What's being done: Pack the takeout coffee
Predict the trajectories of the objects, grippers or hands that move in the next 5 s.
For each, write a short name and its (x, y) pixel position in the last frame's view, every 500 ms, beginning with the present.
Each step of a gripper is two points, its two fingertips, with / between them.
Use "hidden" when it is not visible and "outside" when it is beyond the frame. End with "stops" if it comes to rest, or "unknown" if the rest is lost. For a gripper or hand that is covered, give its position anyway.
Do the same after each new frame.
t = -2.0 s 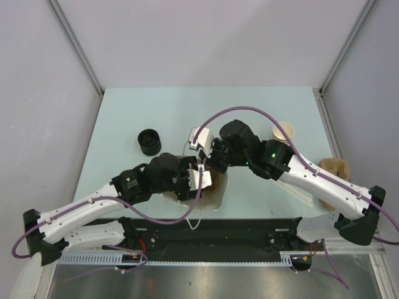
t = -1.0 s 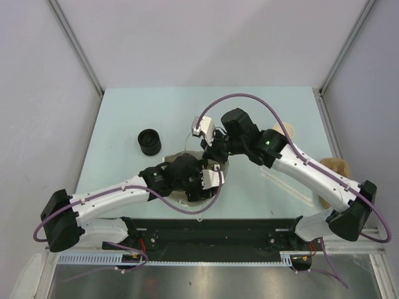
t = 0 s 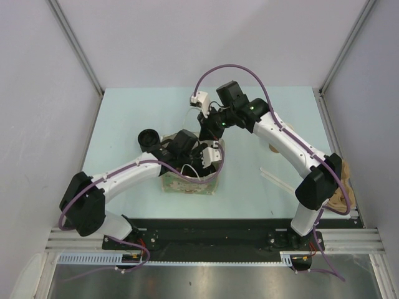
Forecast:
robot's left gripper: (203, 165)/(206, 182) (201, 165)/(206, 181) (198, 164)/(205, 182) (199, 156)/(206, 176) (199, 150)/(207, 171) (192, 133)/(202, 153) (179, 113)/(194, 131) (166, 104)/(184, 118) (145, 96)/(165, 103) (149, 98)/(168, 103) (149, 102)/(168, 107)
robot's right gripper: (199, 139)/(199, 139) (200, 139)/(200, 139) (200, 141)/(200, 141) (200, 142)/(200, 142) (200, 142)/(200, 142) (202, 141)/(202, 141) (206, 139)/(206, 137) (203, 126)/(211, 111) (260, 139)/(272, 127) (276, 173)/(280, 168) (274, 177)/(278, 173)

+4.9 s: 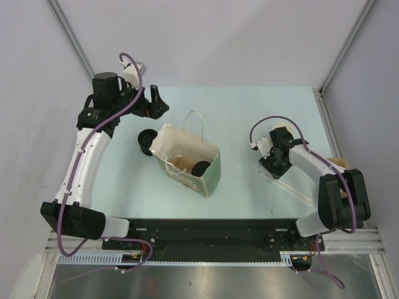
white wrapped straw: (286, 184) (286, 186) (281, 154) (262, 112) (233, 127) (204, 142) (188, 151) (185, 155) (183, 159) stops
robot's left gripper: (149, 102)/(168, 107) (149, 105)/(167, 110) (148, 105)/(167, 110) (146, 100)/(165, 105) (140, 97)/(160, 101) (133, 100)/(154, 103) (134, 101)/(154, 104) (134, 102)/(154, 105) (134, 99)/(154, 102) (122, 91)/(139, 92) (115, 116)/(133, 113)
robot's right gripper: (274, 177)/(279, 173) (274, 177)/(275, 176) (274, 153)/(274, 153) (258, 67)/(258, 67) (173, 94)/(173, 94) (177, 137)/(177, 137) (182, 142)/(182, 141) (182, 142)/(185, 136) (173, 114)/(181, 101) (196, 95)/(214, 76) (248, 114)/(267, 106)

